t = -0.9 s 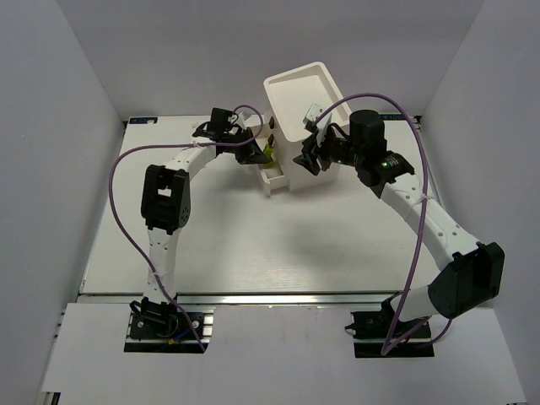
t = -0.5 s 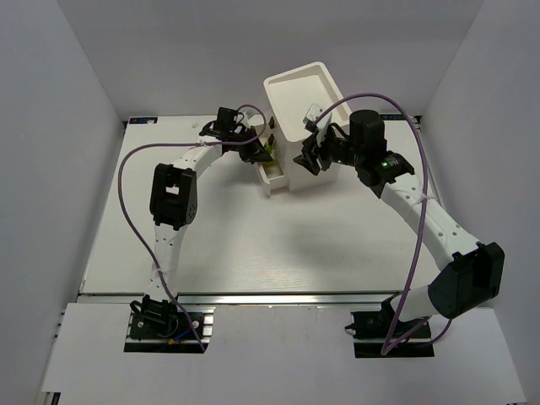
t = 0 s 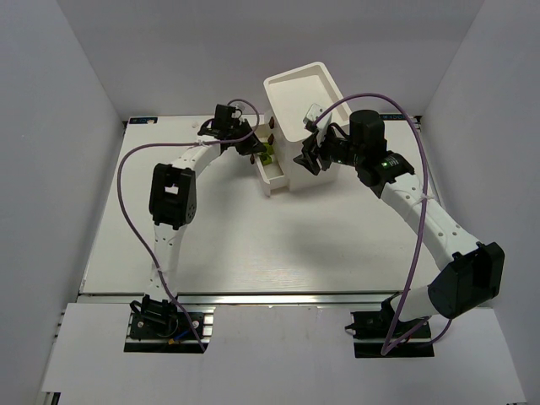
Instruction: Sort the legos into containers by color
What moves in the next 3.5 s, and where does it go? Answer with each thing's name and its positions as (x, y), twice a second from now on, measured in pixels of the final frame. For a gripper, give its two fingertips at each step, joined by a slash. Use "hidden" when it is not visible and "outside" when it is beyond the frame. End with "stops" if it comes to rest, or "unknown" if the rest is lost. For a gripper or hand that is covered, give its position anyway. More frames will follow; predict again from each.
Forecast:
white drawer with brown knob: (268, 159) (268, 159) (268, 159) (277, 158) (285, 156) stops
robot's left gripper: (266, 149)/(266, 149) (249, 142)/(250, 141) (241, 157)/(242, 157) (260, 156)/(261, 155) (271, 155)/(272, 155) (261, 171)/(263, 169) (208, 152)/(227, 139) (212, 147)/(230, 142)
robot's right gripper: (294, 158)/(303, 143) (294, 158)/(303, 143) (294, 158)/(303, 143) (294, 158)/(303, 143) (294, 158)/(303, 143) (294, 158)/(303, 143) (290, 172)/(303, 149) (303, 170)/(323, 153)

